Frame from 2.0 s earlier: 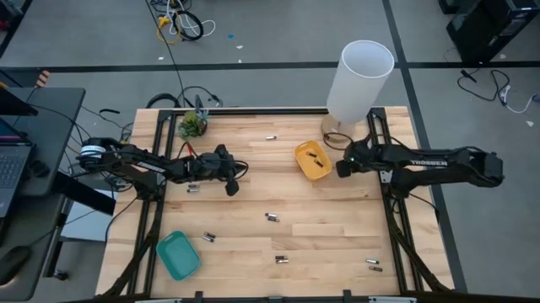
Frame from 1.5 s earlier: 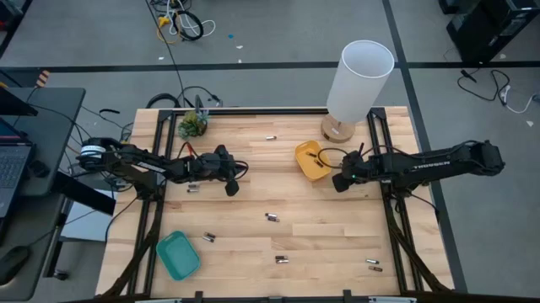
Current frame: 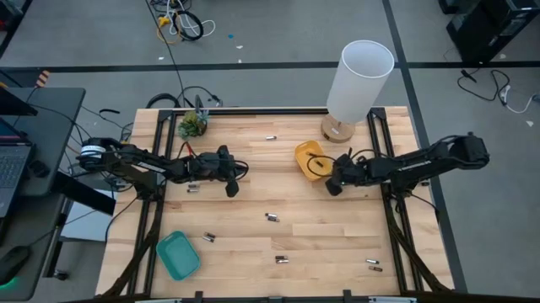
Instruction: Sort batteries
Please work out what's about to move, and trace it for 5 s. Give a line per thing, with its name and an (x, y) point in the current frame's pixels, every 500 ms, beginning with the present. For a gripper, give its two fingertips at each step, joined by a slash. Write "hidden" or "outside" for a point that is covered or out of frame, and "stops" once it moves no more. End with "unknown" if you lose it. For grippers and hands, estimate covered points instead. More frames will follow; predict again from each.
silver battery: hidden (306, 195) (289, 188) (274, 183) (261, 180) (261, 178) (261, 178) (261, 178) (261, 177) hidden hidden
robot's left gripper: (249, 169)/(249, 169) (254, 178)/(254, 179) (259, 181)/(258, 187) (259, 177)/(258, 184) (259, 175)/(258, 183) (260, 175)/(259, 182) (260, 173)/(259, 181) (264, 173)/(263, 178) (264, 175)/(264, 177) (242, 175)/(242, 177) (205, 223)/(204, 225)
robot's right gripper: (336, 175)/(337, 175) (326, 199)/(327, 198) (291, 192)/(291, 191) (265, 182)/(266, 182) (264, 182)/(264, 181) (264, 181)/(264, 180) (263, 180)/(263, 179) (263, 180)/(263, 179) (263, 180)/(264, 179) (268, 168)/(273, 161) (271, 161)/(276, 154)

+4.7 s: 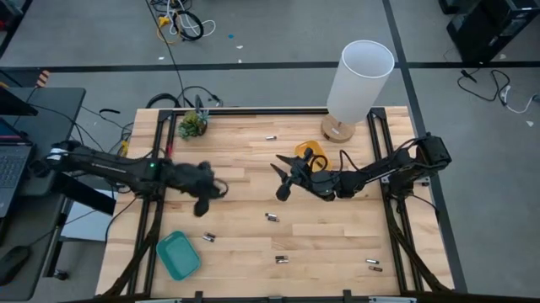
black and copper battery: hidden (194, 186) (194, 186) (194, 186) (194, 186) hidden hidden hidden (202, 168) (205, 167) (211, 165)
robot's left gripper: (224, 195)/(224, 197) (192, 238)/(191, 240) (183, 246)/(183, 250) (189, 242)/(189, 246) (187, 195)/(189, 199) (196, 180)/(198, 184) (196, 183)/(200, 189) (196, 187)/(199, 193) (196, 189)/(198, 195) (195, 191)/(195, 193) (204, 190)/(205, 192)
robot's right gripper: (271, 164)/(276, 156) (271, 163)/(275, 156) (271, 157)/(276, 150) (268, 155)/(272, 148) (266, 154)/(270, 147) (267, 154)/(271, 147) (274, 159)/(277, 152) (280, 158)/(284, 152) stops

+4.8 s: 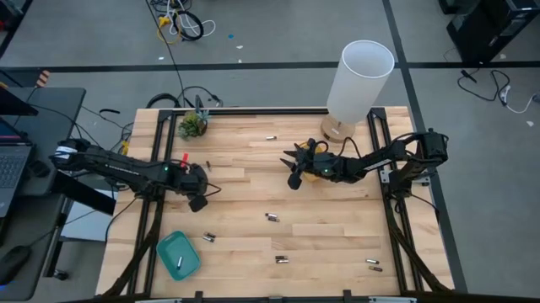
black and copper battery: (208, 166) (215, 164) (222, 161) (229, 158) (239, 155) (248, 151) (258, 148) (266, 144) (270, 143) (261, 147) (255, 152)
robot's left gripper: (199, 189)/(200, 190) (196, 204)/(196, 205) (189, 240)/(189, 242) (189, 250)/(189, 254) (187, 235)/(187, 241) (213, 195)/(214, 201) (232, 192)/(232, 197) (222, 184)/(224, 190) (228, 175)/(230, 179) (227, 167)/(229, 171) (229, 167)/(231, 170)
robot's right gripper: (280, 159)/(283, 153) (280, 158)/(283, 152) (280, 157)/(283, 152) (280, 155)/(283, 149) (279, 156)/(283, 149) (275, 143)/(279, 137) (267, 142)/(268, 136) (270, 138)/(270, 133) (273, 140)/(274, 136) (273, 140)/(274, 137) (267, 145)/(267, 145)

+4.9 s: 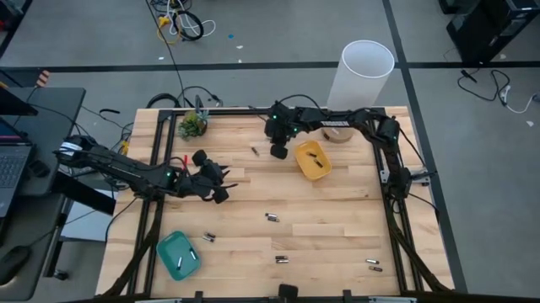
robot's left gripper: (229, 167)/(231, 170) (230, 169)/(232, 172) (233, 173)/(235, 176) (236, 172)/(238, 176) (237, 170)/(239, 173) stops
robot's right gripper: (270, 144)/(270, 143) (267, 140)/(268, 136) (271, 142)/(273, 137) (273, 143)/(274, 138) (276, 146)/(276, 142) (279, 145)/(279, 143) (271, 144)/(270, 142) (270, 143)/(270, 141) (277, 146)/(277, 145) (274, 148)/(274, 148) (263, 133)/(263, 133)

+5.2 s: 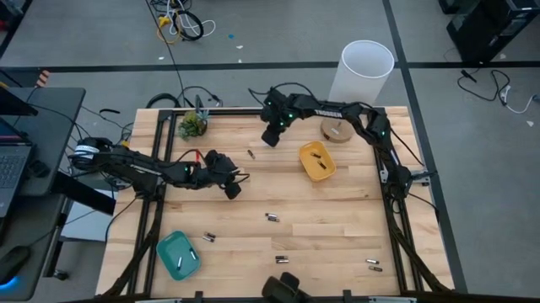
robot's left gripper: (239, 168)/(241, 171) (239, 168)/(240, 171) (243, 160)/(244, 162) (247, 151)/(249, 157) (248, 150)/(257, 163) (248, 149)/(258, 162) (245, 151)/(255, 164) (234, 146)/(246, 159) (242, 146)/(253, 158) (245, 147)/(256, 159) (247, 149)/(254, 156)
robot's right gripper: (266, 137)/(266, 137) (271, 143)/(271, 143) (270, 148)/(270, 148) (283, 162)/(283, 162) (291, 152)/(291, 152) (292, 152)/(292, 152) (298, 145)/(298, 145) (305, 132)/(305, 132) stops

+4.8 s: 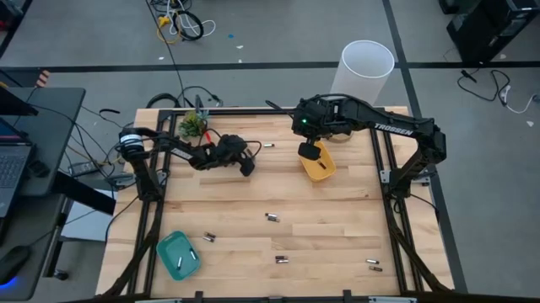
black and copper battery: (251, 154) (250, 154) (252, 155) (261, 158) (275, 158) (292, 157) (307, 156) stops
robot's left gripper: (246, 147)/(255, 158) (248, 149)/(254, 156) (251, 145)/(256, 152) (264, 155)/(264, 165) (273, 152)/(273, 163) (299, 154)/(299, 164) (310, 150)/(311, 161) (309, 146)/(311, 159) (283, 158)/(280, 172) (268, 214)/(262, 223) (276, 219)/(272, 229)
robot's right gripper: (304, 132)/(304, 132) (304, 132)/(304, 132) (309, 134)/(309, 134) (326, 150)/(326, 150) (340, 148)/(340, 148) (342, 151)/(342, 151) (344, 160)/(344, 160) (343, 163)/(343, 163) (332, 173)/(332, 173) (311, 195)/(311, 195) (306, 193)/(306, 193)

